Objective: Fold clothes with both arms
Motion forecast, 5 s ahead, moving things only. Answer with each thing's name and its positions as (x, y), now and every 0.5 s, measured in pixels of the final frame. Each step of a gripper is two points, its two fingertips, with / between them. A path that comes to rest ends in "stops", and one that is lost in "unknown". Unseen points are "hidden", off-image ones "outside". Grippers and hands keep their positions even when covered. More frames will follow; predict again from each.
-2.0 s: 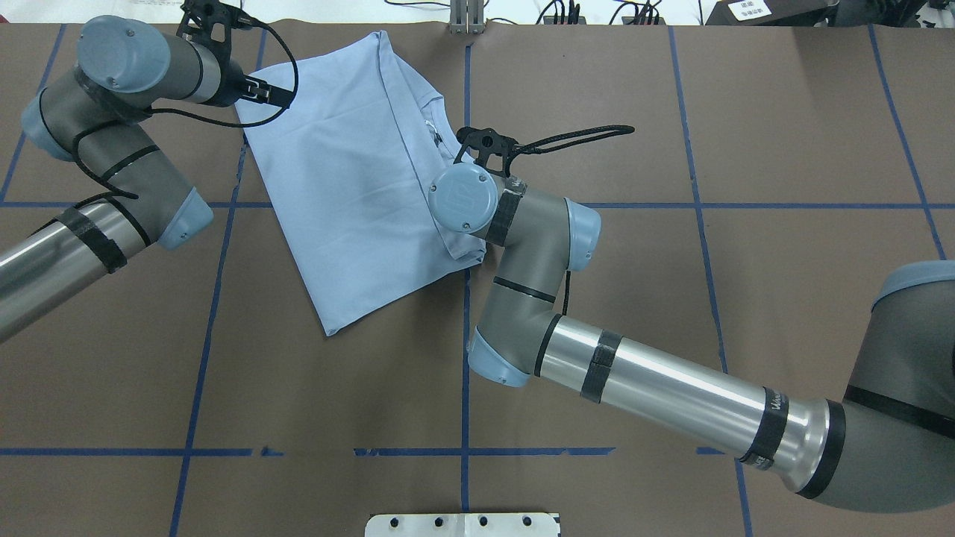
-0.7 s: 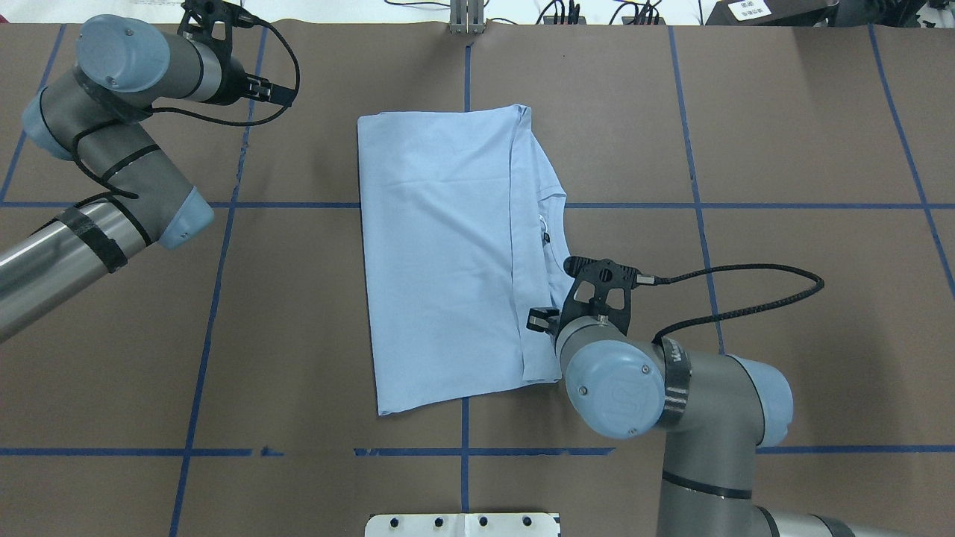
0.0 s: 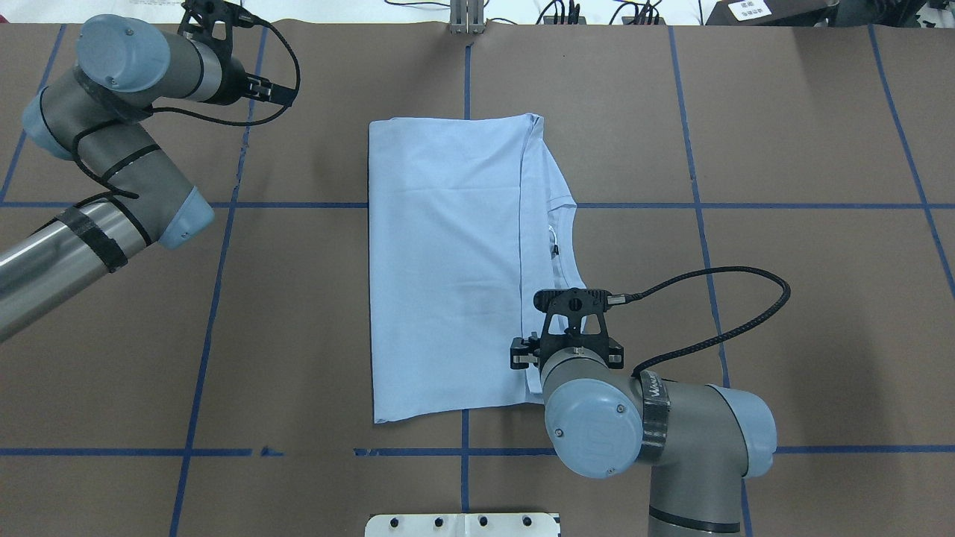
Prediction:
robot's right gripper: (538, 339)/(579, 339) (526, 377)/(572, 365) (526, 400)/(562, 386) (529, 398)/(556, 386) (538, 381)/(540, 380) (531, 377)/(546, 371) (518, 381)/(545, 370) (519, 383)/(542, 374) (522, 385)/(541, 377) (535, 365)/(535, 365) (584, 352)/(584, 352)

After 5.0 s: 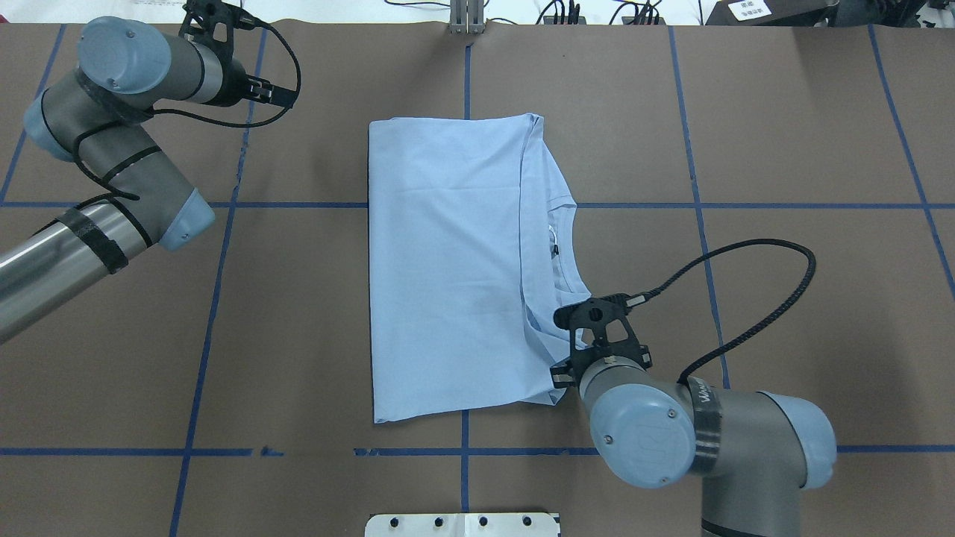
light blue shirt: (473, 267) (483, 273) stops
robot's left gripper: (243, 83)/(291, 98) (243, 83)/(291, 99) (246, 82)/(294, 97) (289, 129)/(336, 133) (337, 254)/(386, 242) (371, 363)/(411, 341) (377, 414)/(413, 396) (378, 421)/(414, 404) (380, 425)/(417, 408) (387, 428)/(424, 411) (392, 428)/(425, 413)
robot's right gripper: (589, 354)/(589, 354) (619, 393)/(619, 393) (600, 402)/(608, 403) (535, 363)/(582, 372) (539, 309)/(588, 339) (554, 287)/(598, 322) stops

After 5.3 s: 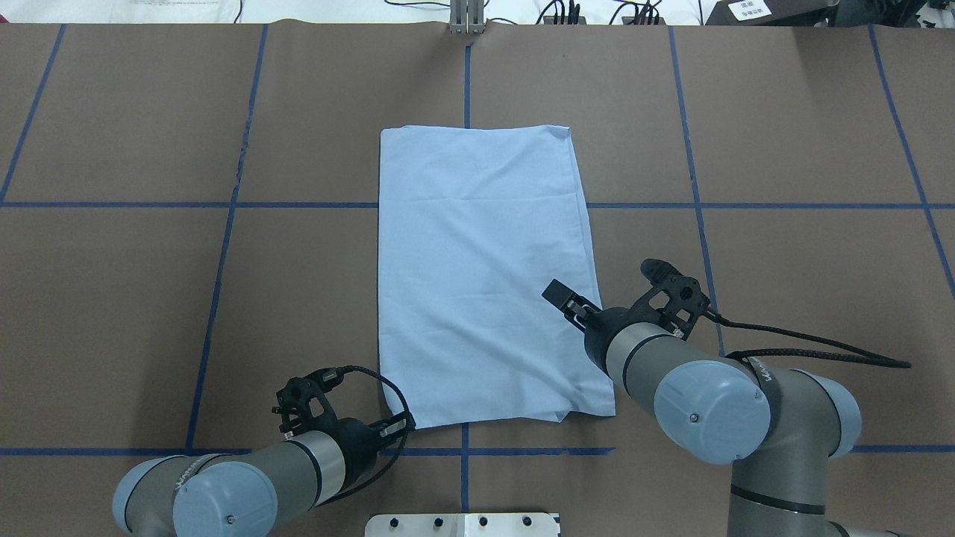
light blue shirt: (489, 277) (489, 277) (489, 277) (489, 277) (489, 277) (489, 277) (489, 277) (489, 277) (488, 276) (482, 306) (478, 311)
robot's left gripper: (404, 422)/(416, 417) (410, 418)/(412, 417) (412, 419)/(414, 418) (413, 419)/(415, 418) (413, 419)/(415, 418) (413, 419)/(415, 418) (414, 419)/(416, 418) (415, 418)/(417, 418) (418, 417)/(420, 417) (410, 432)/(412, 431) (392, 405)/(394, 404)
robot's right gripper: (553, 292)/(597, 327) (546, 314)/(584, 351) (554, 367)/(584, 398) (540, 386)/(571, 418) (535, 383)/(566, 415) (535, 377)/(554, 398) (535, 377)/(557, 401) (541, 382)/(552, 393) (541, 380)/(543, 382) (550, 390)/(552, 392) (548, 370)/(550, 372)

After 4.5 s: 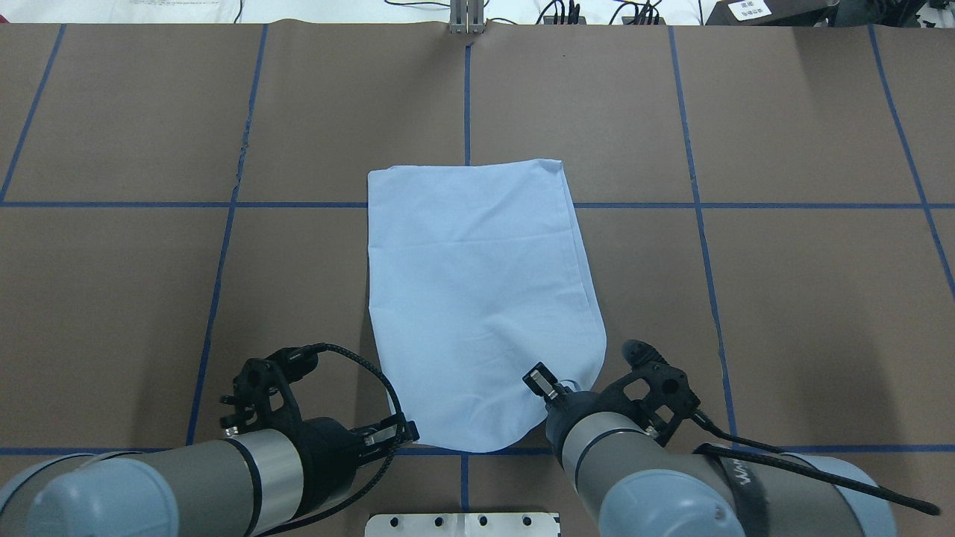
light blue shirt: (482, 304) (479, 314) (476, 284) (474, 276) (474, 268) (478, 257) (483, 248) stops
robot's left gripper: (412, 430)/(415, 429) (392, 414)/(394, 413) (391, 306)/(393, 305) (385, 247)/(387, 246) (379, 225)/(381, 225) (380, 215)/(382, 215) (371, 215)/(386, 213) (354, 207)/(406, 204) stops
robot's right gripper: (548, 387)/(550, 390) (549, 376)/(551, 378) (541, 311)/(543, 313) (531, 260)/(533, 262) (525, 233)/(526, 234) (523, 214)/(525, 215) (521, 195)/(532, 203) (489, 207)/(537, 223) (498, 224)/(549, 230) (543, 169)/(594, 170) (568, 94)/(620, 99)

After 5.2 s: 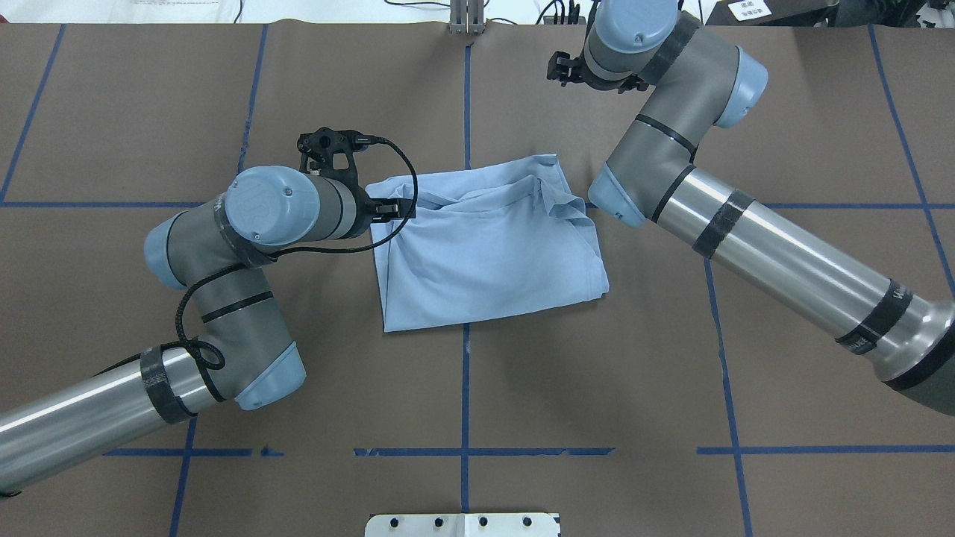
light blue shirt: (488, 245) (488, 245) (488, 245) (488, 245) (488, 245) (487, 244) (475, 236) (457, 224) stops
robot's left gripper: (354, 212)/(406, 210) (382, 210)/(418, 203) (404, 207)/(429, 197) (404, 208)/(428, 199) (411, 214)/(428, 207) (416, 208)/(417, 208) (382, 171)/(383, 171) (363, 160)/(370, 158) (330, 146)/(372, 141) (307, 142)/(359, 139) (306, 144)/(358, 140)
robot's right gripper: (566, 83)/(618, 89) (565, 80)/(616, 87) (565, 83)/(617, 90) (565, 84)/(617, 91) (566, 86)/(618, 92) (566, 87)/(618, 94) (567, 87)/(618, 94) (563, 87)/(615, 94) (519, 111)/(570, 124) (502, 159)/(554, 164) (521, 202)/(571, 192)

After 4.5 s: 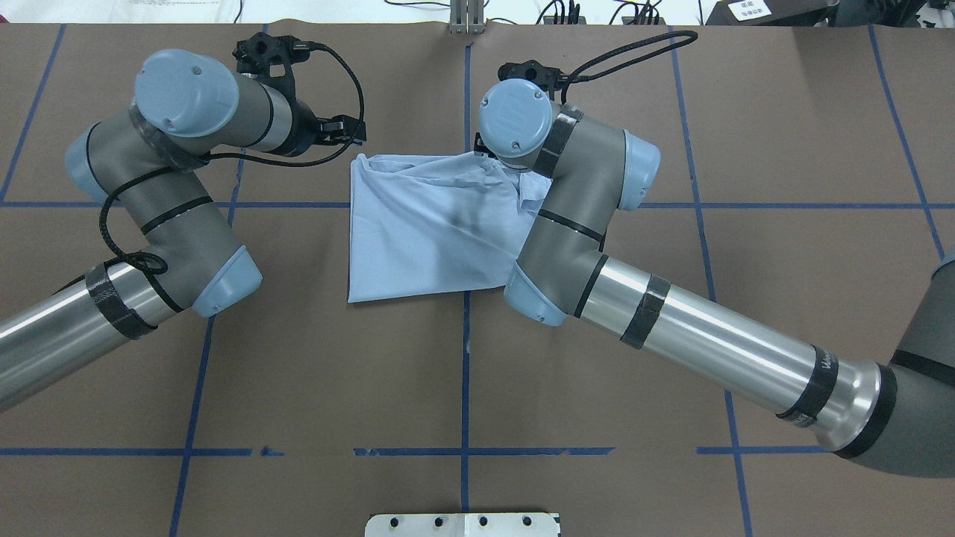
robot's left gripper: (307, 142)/(359, 139) (306, 144)/(358, 140) (306, 145)/(358, 141) (308, 146)/(360, 141) (311, 145)/(364, 138) (298, 146)/(354, 145) (149, 97)/(217, 120) outside outside outside outside
robot's right gripper: (501, 155)/(552, 161) (521, 199)/(570, 190) (530, 215)/(579, 200) (565, 180)/(613, 160) (600, 131)/(650, 110) (607, 101)/(659, 88) (775, 59)/(832, 40) outside outside outside outside

